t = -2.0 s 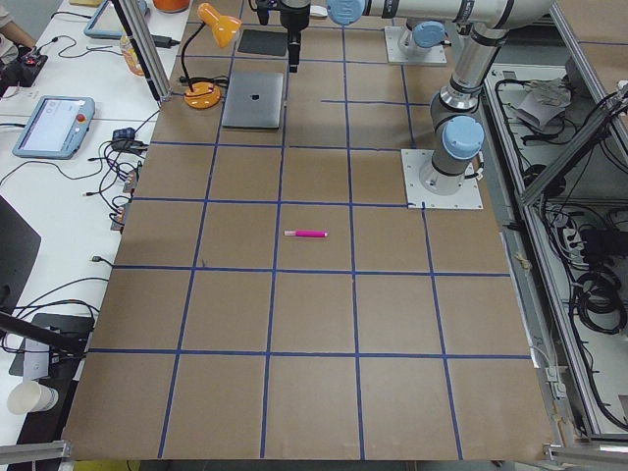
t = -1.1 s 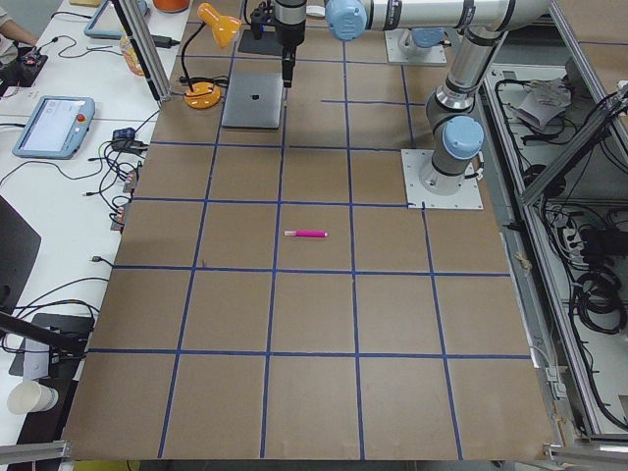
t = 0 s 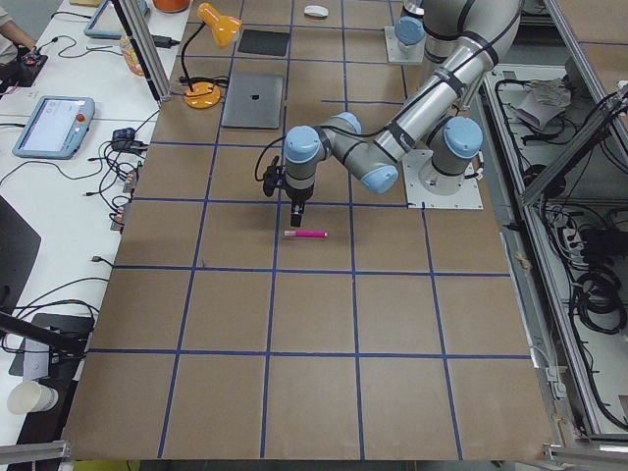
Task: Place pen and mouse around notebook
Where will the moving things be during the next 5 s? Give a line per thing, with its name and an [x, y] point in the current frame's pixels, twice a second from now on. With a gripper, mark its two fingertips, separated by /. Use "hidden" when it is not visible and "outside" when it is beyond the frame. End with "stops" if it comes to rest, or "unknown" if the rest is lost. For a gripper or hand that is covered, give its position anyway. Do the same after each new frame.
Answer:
pink pen: [306, 234] [306, 234] [306, 235] [306, 235] [311, 217] [314, 184] [315, 137] [315, 111] [316, 105] [316, 99] [316, 99]
right gripper: [295, 227]/[296, 221] [297, 232]/[298, 225] [299, 237]/[300, 229] [301, 242]/[301, 233] [308, 223]/[306, 216] [313, 189]/[310, 183] [316, 142]/[311, 137] [317, 114]/[312, 111] [318, 107]/[313, 105] [319, 100]/[313, 99] [317, 93]/[312, 92]

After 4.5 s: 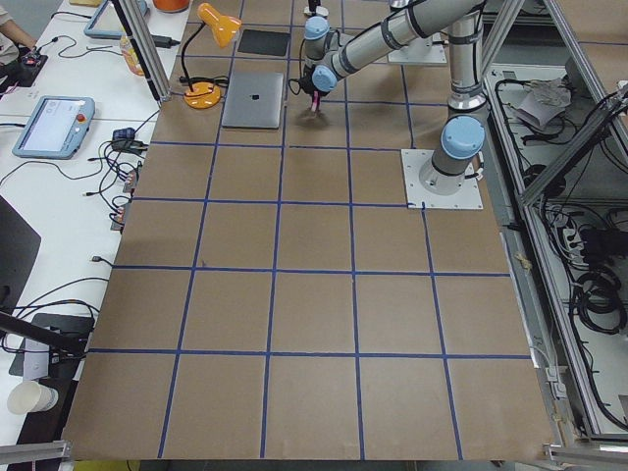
white computer mouse: [316, 11] hidden hidden hidden hidden hidden [258, 31] [258, 34] [258, 37] stops
right gripper: [319, 100]/[313, 99] [317, 93]/[312, 91] [316, 86]/[311, 84] [311, 80]/[308, 77] [305, 77]/[304, 73] stops
left gripper: [313, 14]/[313, 7] outside outside outside outside outside [258, 36]/[258, 28] [258, 38]/[258, 31] [258, 41]/[258, 32] [257, 39]/[257, 30] outside

